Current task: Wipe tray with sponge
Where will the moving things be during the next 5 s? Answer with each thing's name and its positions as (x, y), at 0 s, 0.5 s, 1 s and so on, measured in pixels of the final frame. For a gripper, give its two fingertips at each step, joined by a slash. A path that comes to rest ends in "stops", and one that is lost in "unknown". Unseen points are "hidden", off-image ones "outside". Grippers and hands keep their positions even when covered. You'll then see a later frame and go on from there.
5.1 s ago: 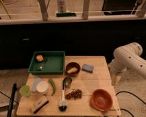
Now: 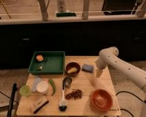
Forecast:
blue sponge: (88, 68) (88, 68) (88, 68) (88, 68) (88, 68) (88, 68) (88, 68) (88, 68) (88, 69) (89, 68) (92, 63)
robot's right gripper: (97, 77)/(96, 64) (97, 77)/(96, 64) (97, 76)/(96, 64) (96, 76)/(95, 64) (95, 75)/(94, 63) (93, 75)/(91, 63) (90, 74)/(89, 63) (89, 73)/(88, 66) (89, 70)/(89, 69) (90, 69)/(90, 68) (93, 64)/(93, 63)

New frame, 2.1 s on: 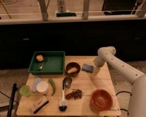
blue sponge: (88, 68) (88, 68) (88, 68) (88, 68) (88, 69) (89, 67) (91, 63) (88, 63) (85, 63) (83, 62) (80, 62)
robot's right gripper: (95, 75)/(94, 63) (92, 74)/(91, 63) (90, 74)/(89, 63) (89, 73)/(88, 67) (89, 70)/(89, 69) (91, 68)/(91, 67) (93, 64)/(93, 63) (93, 62)/(93, 61) (88, 62)/(88, 61) (83, 61)/(83, 60) (80, 60)/(80, 59)

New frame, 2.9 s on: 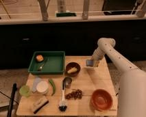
blue sponge: (92, 63) (89, 63) (86, 63) (83, 62) (80, 62) (77, 62) (74, 62) (71, 61) (68, 61) (65, 61) (63, 61)
robot's right gripper: (93, 64)/(93, 63) (93, 62)/(93, 61) (88, 62)/(88, 61) (84, 61)/(84, 61) (81, 60)/(81, 59) (78, 59)/(77, 58) (74, 58)/(74, 57) (71, 58)/(71, 57) (67, 58)/(67, 57) (65, 59)/(64, 59) (64, 61)/(63, 60)

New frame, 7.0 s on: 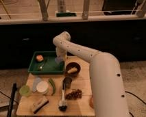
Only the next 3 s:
blue sponge: (60, 59) (57, 58) (53, 60) (54, 62) (54, 64) stops
robot's right gripper: (61, 59)/(61, 59) (58, 58)/(57, 58) (54, 60)/(53, 59) (54, 62)/(53, 62) (54, 64)/(54, 64) (55, 65)/(54, 64) (55, 63)/(55, 63)

